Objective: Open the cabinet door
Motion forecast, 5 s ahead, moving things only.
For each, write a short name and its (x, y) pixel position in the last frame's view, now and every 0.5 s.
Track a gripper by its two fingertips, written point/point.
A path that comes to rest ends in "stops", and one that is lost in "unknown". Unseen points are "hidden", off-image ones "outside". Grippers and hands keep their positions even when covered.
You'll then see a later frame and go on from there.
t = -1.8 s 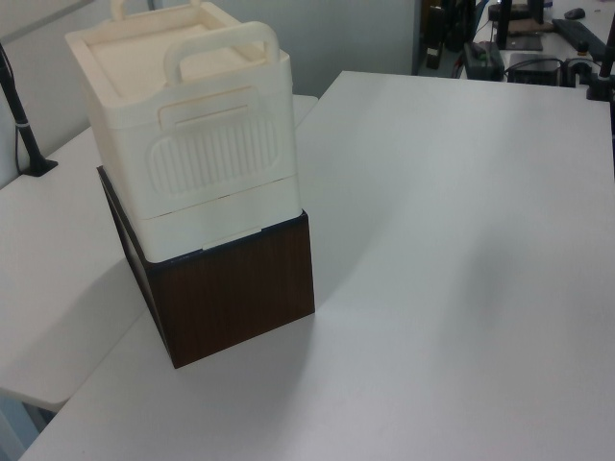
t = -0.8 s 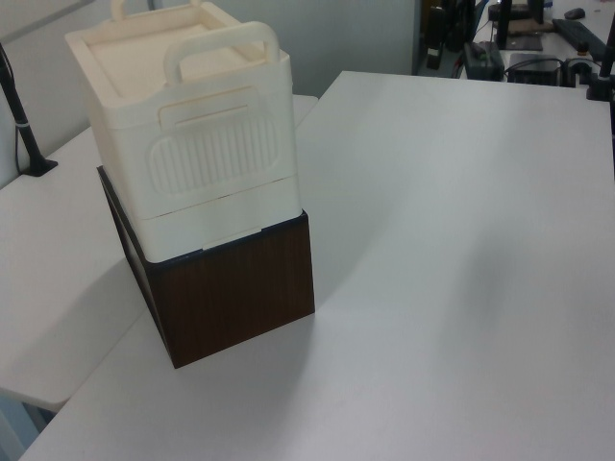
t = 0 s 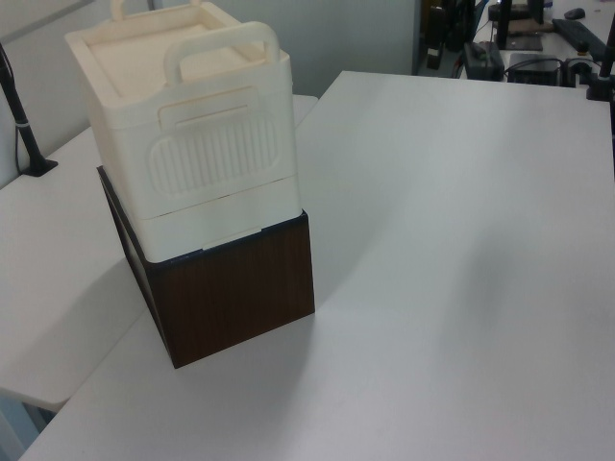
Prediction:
gripper: (455, 53)/(434, 69) (453, 53)/(437, 70) (442, 52)/(438, 70) (392, 61)/(390, 71) (339, 82)/(337, 92) (317, 82)/(315, 92) (306, 90)/(304, 99) (298, 99)/(296, 107) (296, 101)/(295, 109) (294, 107)/(294, 112) (294, 107)/(294, 112)

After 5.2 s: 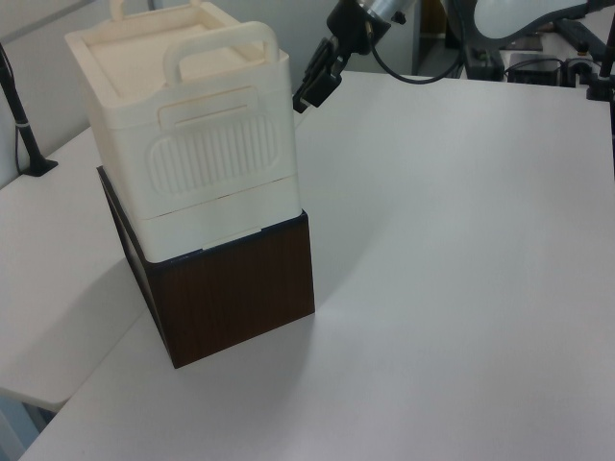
cream plastic cabinet door: hidden hidden hidden hidden hidden hidden hidden hidden (288, 104) (295, 97) (304, 75)
gripper: (294, 107)/(294, 112) (301, 95)/(300, 100) (302, 91)/(300, 103) (300, 106)/(298, 122) (296, 118)/(296, 122) (296, 119)/(296, 122) (297, 118)/(297, 121) (298, 115)/(297, 118) (309, 107)/(309, 110) (336, 92)/(335, 95) (356, 64)/(356, 67)

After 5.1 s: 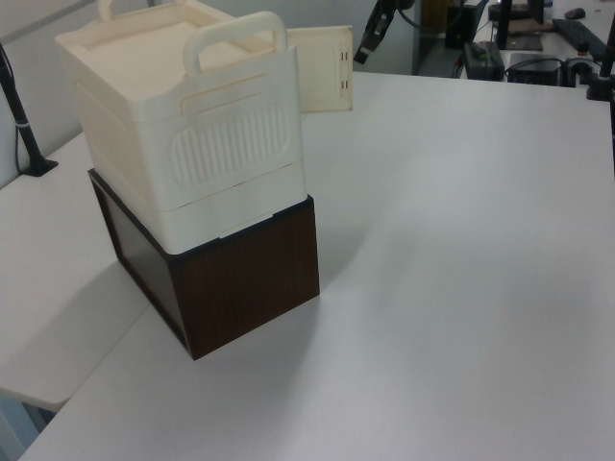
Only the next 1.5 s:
cream plastic cabinet door: (307, 70) (299, 58) (291, 52) (289, 50)
gripper: (361, 59)/(360, 63) (389, 28)/(382, 38) (412, 10)/(399, 24) (447, 16)/(431, 36)

